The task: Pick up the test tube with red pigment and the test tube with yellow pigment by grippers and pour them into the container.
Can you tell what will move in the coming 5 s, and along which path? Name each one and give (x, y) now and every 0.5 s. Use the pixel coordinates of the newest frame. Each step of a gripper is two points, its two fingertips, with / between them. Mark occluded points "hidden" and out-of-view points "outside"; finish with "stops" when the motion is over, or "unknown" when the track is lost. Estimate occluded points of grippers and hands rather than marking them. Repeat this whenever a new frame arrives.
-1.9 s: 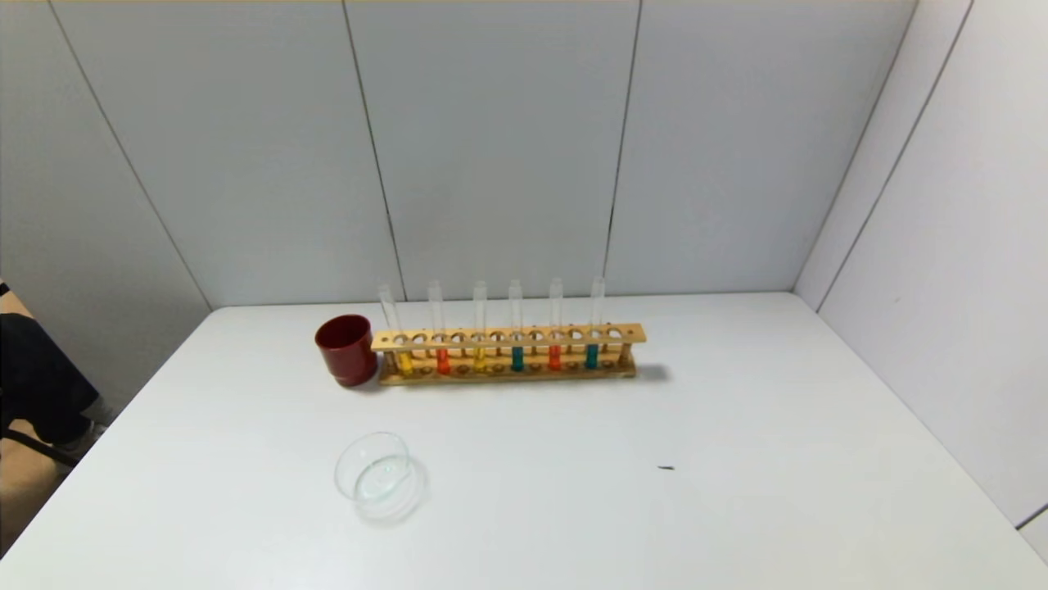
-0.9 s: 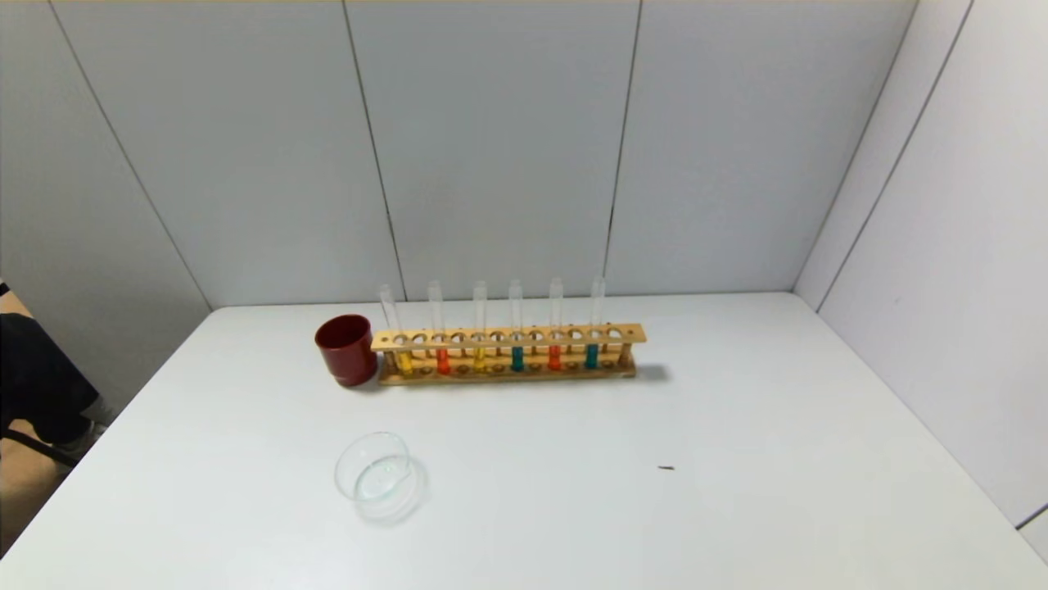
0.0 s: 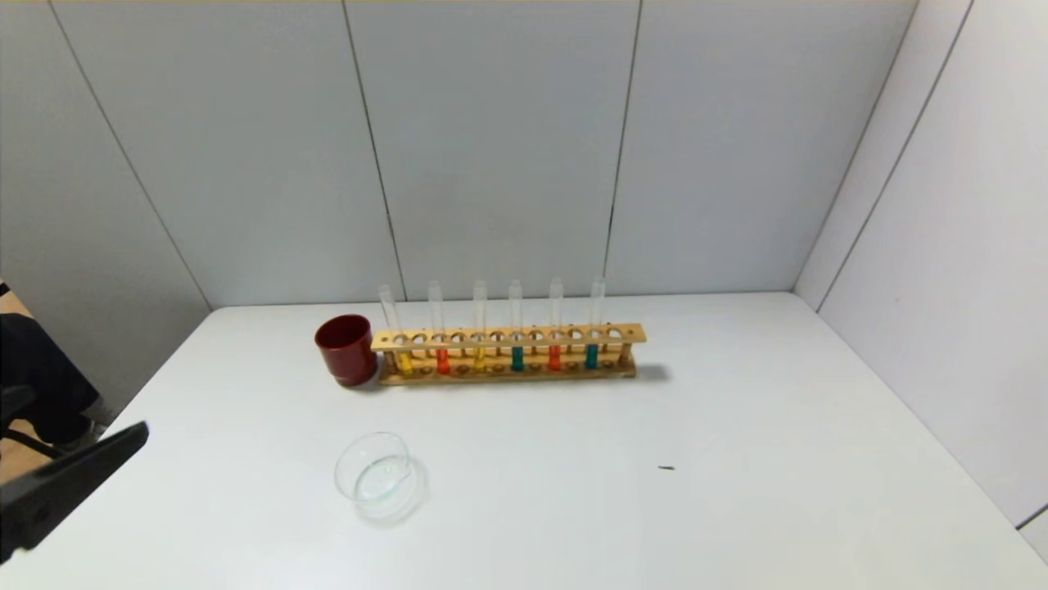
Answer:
test tube with yellow pigment: (396, 329) (396, 329) (396, 329) (396, 329) (396, 329) (395, 328) (394, 325) (384, 289) (358, 260) (325, 273) (297, 301)
robot's left gripper: (27, 391)/(137, 417) (238, 303)/(314, 313) (317, 322)/(380, 332) (342, 317)/(402, 326) (361, 315)/(418, 324) (376, 316)/(414, 322) (395, 320)/(403, 321) (385, 282)/(395, 283) (362, 227)/(372, 229) (308, 270)/(318, 273) (281, 306)/(289, 315)

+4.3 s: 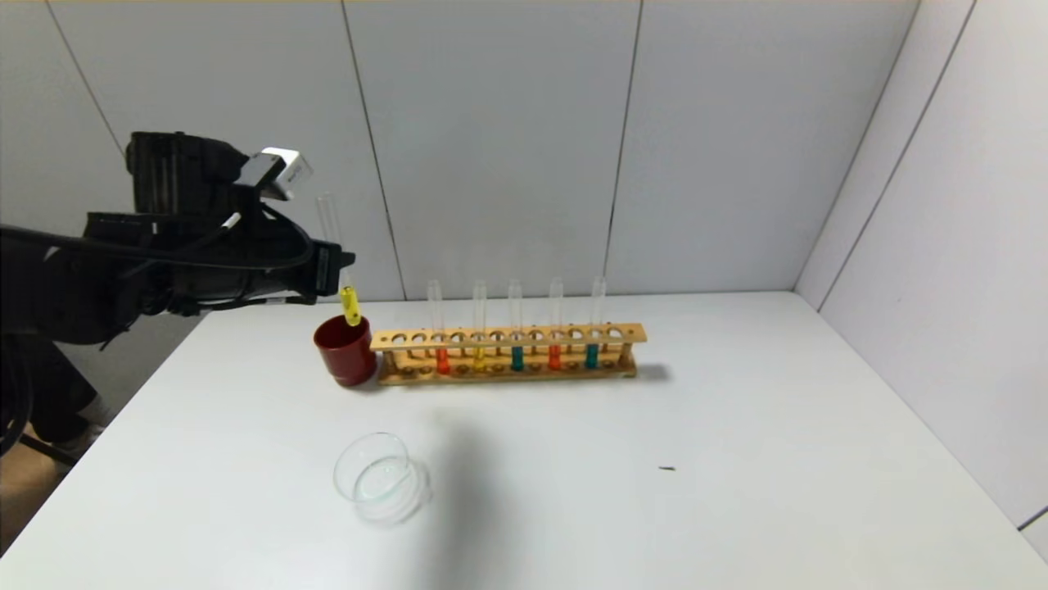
test tube with yellow pigment: (339, 259) (310, 288) (285, 317) (287, 349) (290, 373) (295, 375) (301, 374) (309, 368) (318, 362) stops
robot's left gripper: (338, 246)/(348, 248) (286, 303)/(295, 309) (288, 304)/(293, 315) (294, 349)/(295, 362) (294, 361)/(293, 374) (300, 368)/(298, 380) (310, 363)/(307, 374) (329, 355)/(325, 365) stops

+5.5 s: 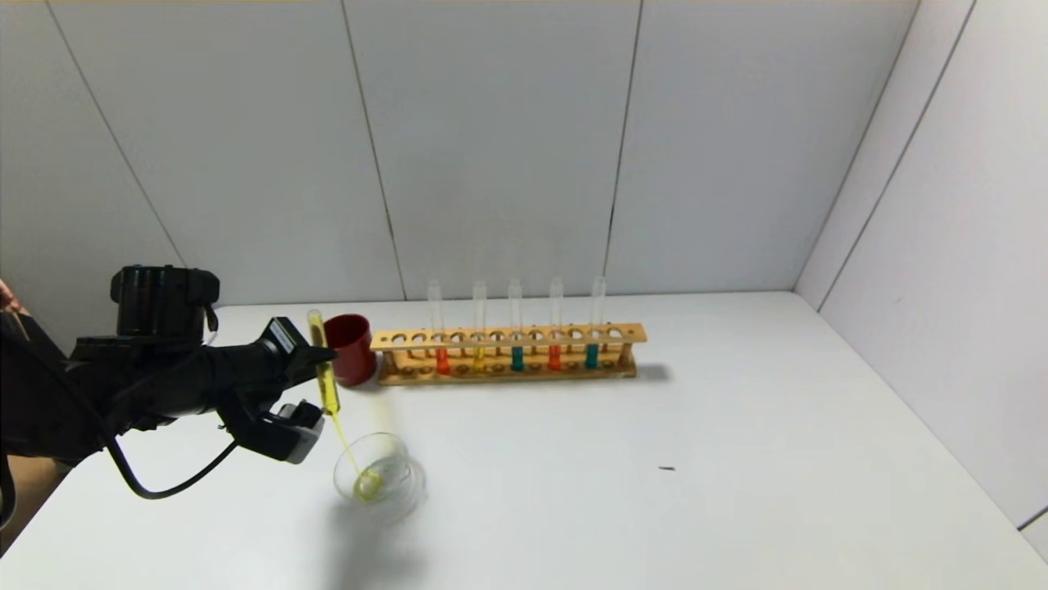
test tube with yellow pigment: (324, 362) (323, 359) (324, 357) (331, 354) (332, 354) (327, 341) (324, 335) (321, 329) (317, 323) (308, 315) (300, 308)
robot's left gripper: (330, 353)/(325, 362) (330, 350)/(324, 359) (329, 348)/(324, 356) (338, 344)/(332, 352) (338, 344)/(331, 351) (334, 330)/(327, 337) (329, 325)/(322, 332) (327, 319)/(320, 325) (327, 319)/(320, 324) (327, 321)/(319, 327) (293, 294)/(291, 305)

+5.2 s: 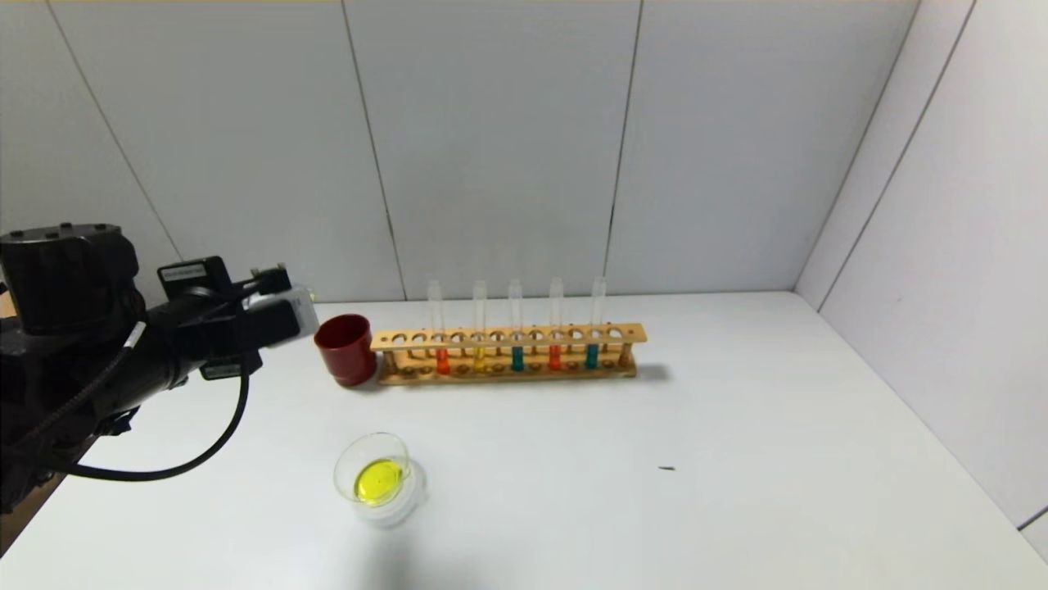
test tube with yellow pigment: (296, 305) (290, 287) (317, 275) (334, 287) (341, 302) (346, 312) (351, 318) stops
robot's left gripper: (268, 281)/(273, 293) (284, 280)/(295, 285) (314, 262)/(325, 264) (333, 274)/(343, 277) (342, 296)/(351, 298) (334, 297)/(362, 305) (313, 285)/(372, 300) (317, 259)/(384, 275) (367, 285)/(433, 303) (384, 300)/(447, 316) (396, 307)/(456, 323)

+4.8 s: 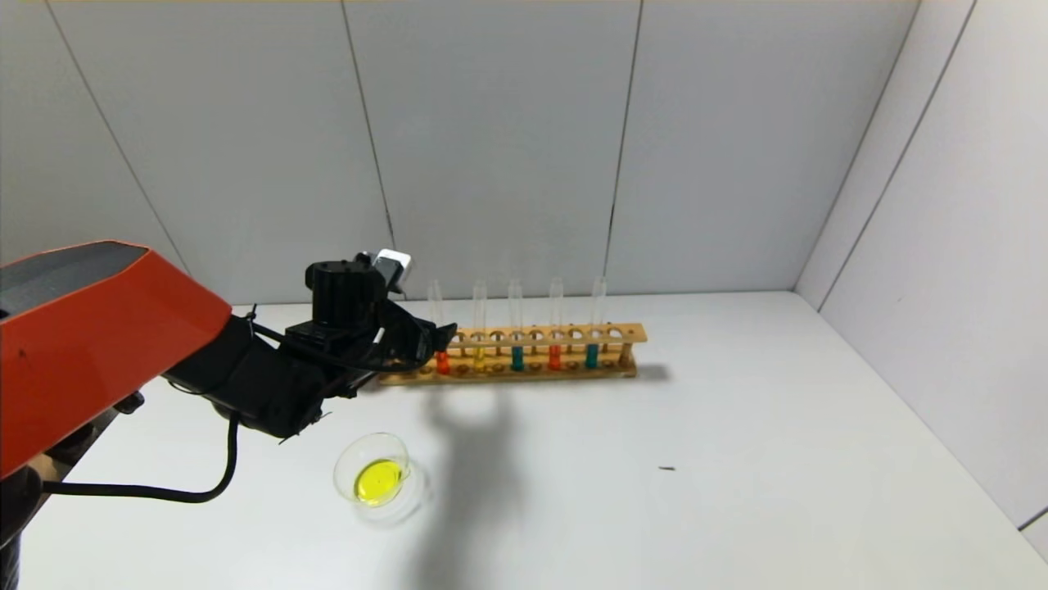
test tube with red pigment: (439, 328) (439, 328) (436, 328) (434, 321) (416, 286) (392, 241) (371, 220) (343, 255) (338, 318) (331, 343) (324, 368)
robot's left gripper: (392, 304)/(453, 320) (401, 311)/(459, 327) (415, 316)/(450, 326) (428, 315)/(437, 318) (419, 283)/(429, 286) (396, 237)/(407, 241) (370, 202)/(381, 208) (344, 241)/(352, 251) (344, 312)/(348, 324) (335, 361)/(336, 374) (326, 369)/(325, 381)

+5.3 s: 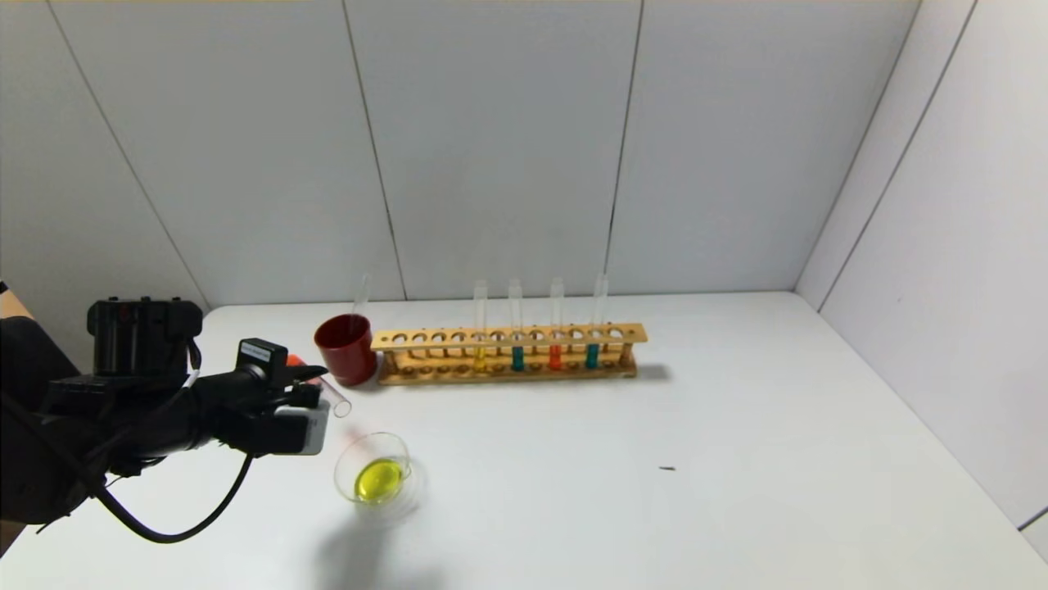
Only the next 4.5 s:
test tube with red pigment: (319, 385) (308, 384) (309, 374) (311, 372) (313, 369) (316, 366) (321, 357) (325, 347) (327, 341) (331, 320)
robot's left gripper: (322, 371)/(321, 383) (308, 370)/(304, 381) (311, 360)/(307, 370) (313, 359)/(309, 369) (316, 355)/(311, 364) (319, 355)/(313, 364) (322, 341)/(316, 350) (332, 330)/(326, 338) (332, 325)/(325, 332) (334, 306)/(326, 313)

